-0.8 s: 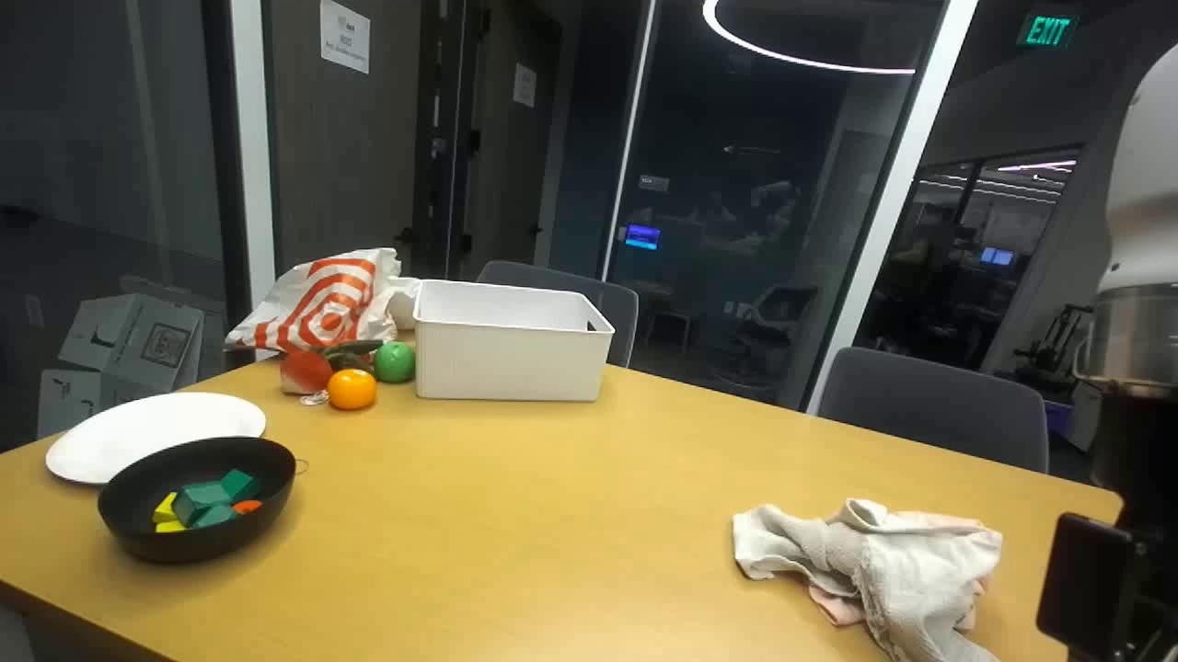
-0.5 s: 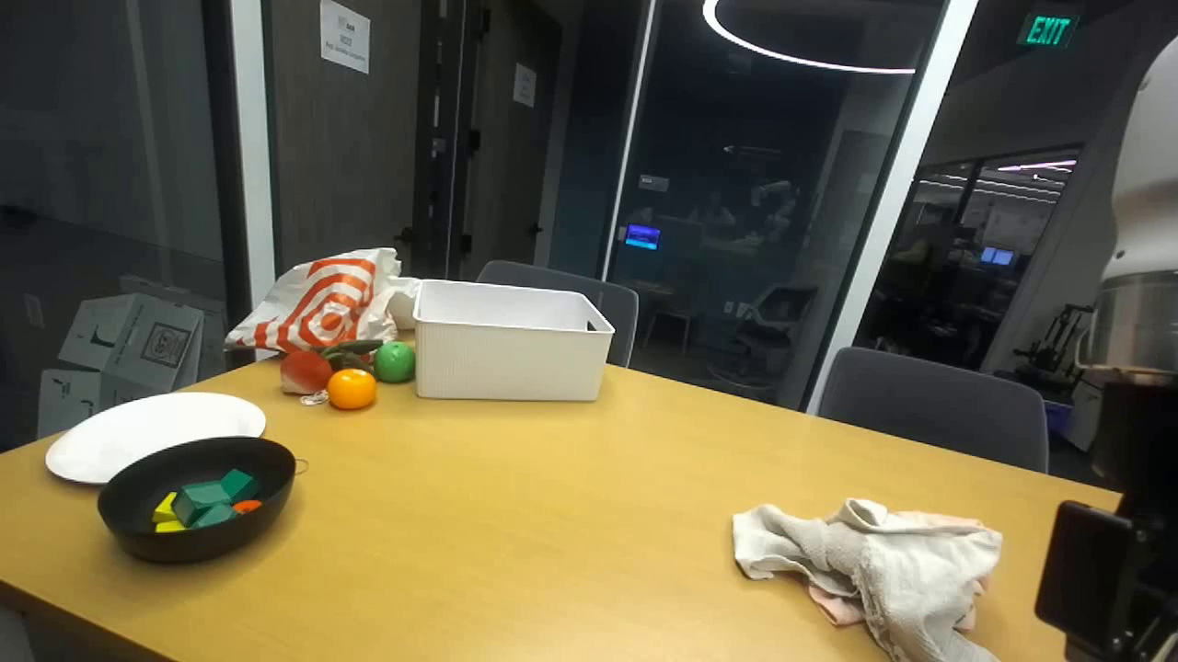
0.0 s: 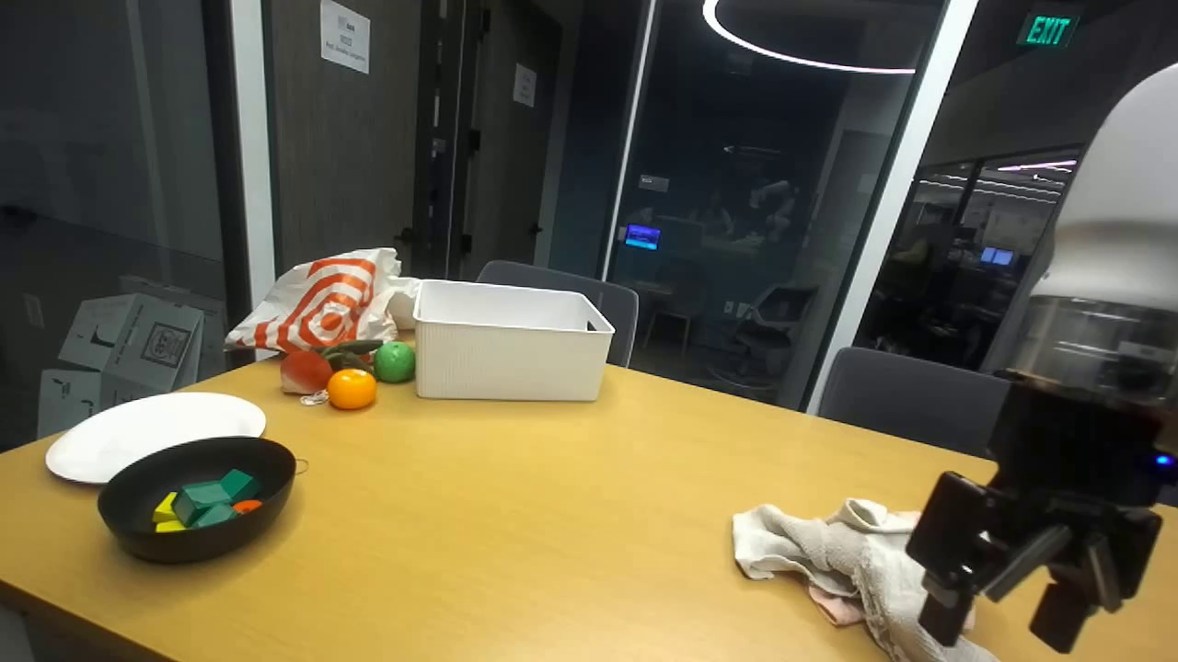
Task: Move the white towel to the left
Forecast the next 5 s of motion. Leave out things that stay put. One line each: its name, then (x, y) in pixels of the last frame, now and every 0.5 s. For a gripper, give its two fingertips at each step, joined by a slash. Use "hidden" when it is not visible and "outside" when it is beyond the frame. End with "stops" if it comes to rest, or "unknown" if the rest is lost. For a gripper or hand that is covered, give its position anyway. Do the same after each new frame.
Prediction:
white towel: (880, 568) (880, 568) (877, 570) (871, 572) (858, 543) (837, 489) (853, 483) (889, 545) (887, 574) stops
pink cloth with teal print: (895, 576) (895, 576) (895, 578) (894, 580) (889, 550) (883, 493) (915, 490) (952, 572) (942, 612) stops
gripper: (1050, 640)/(946, 637) (936, 575)/(859, 572) (929, 567)/(862, 568) (892, 565)/(864, 563) (888, 528)/(877, 528) (875, 410)/(865, 410) (938, 397)/(927, 397) (920, 490)/(908, 488) (926, 580)/(902, 573) (945, 511)/(875, 491) (950, 529)/(869, 521)

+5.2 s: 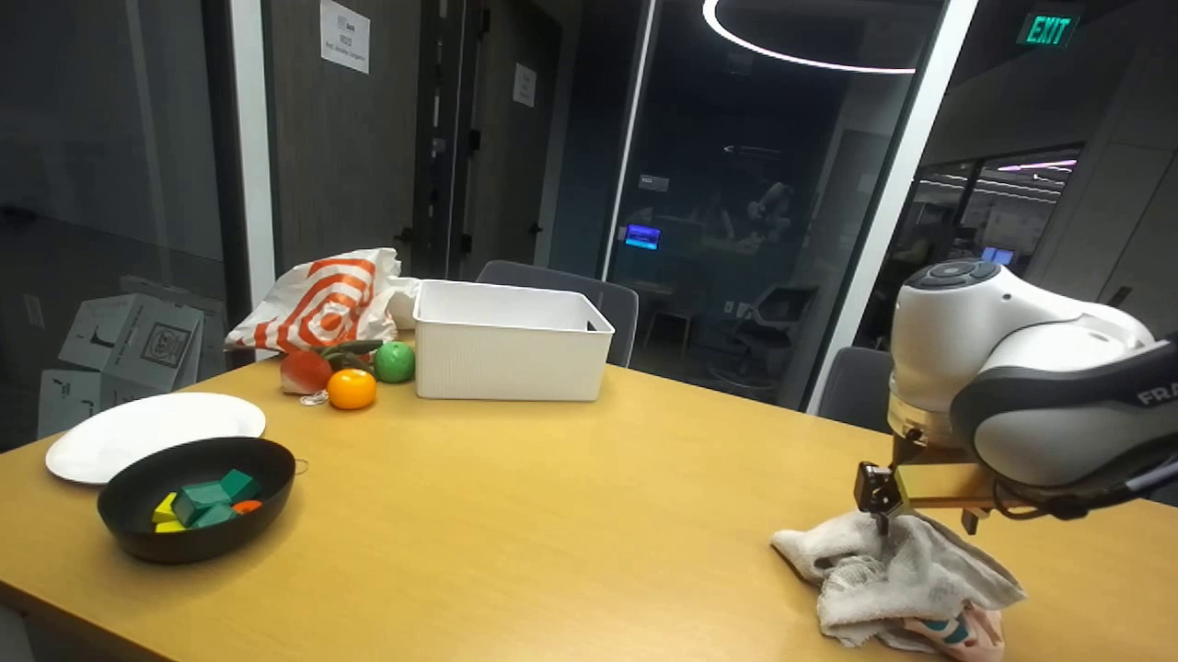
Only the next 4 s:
white towel: (891, 572) (897, 569) (904, 559) (879, 518) (778, 454) (711, 448) (687, 472) (673, 499) (659, 526)
pink cloth with teal print: (942, 612) (946, 612) (952, 607) (950, 584) (922, 575) stops
gripper: (962, 526)/(883, 527) (954, 527)/(902, 531) (928, 515)/(920, 516) (907, 443)/(900, 444) (819, 352)/(813, 353) (753, 331)/(746, 331) (682, 442)/(676, 442) (684, 470)/(654, 468) (803, 415)/(734, 407)

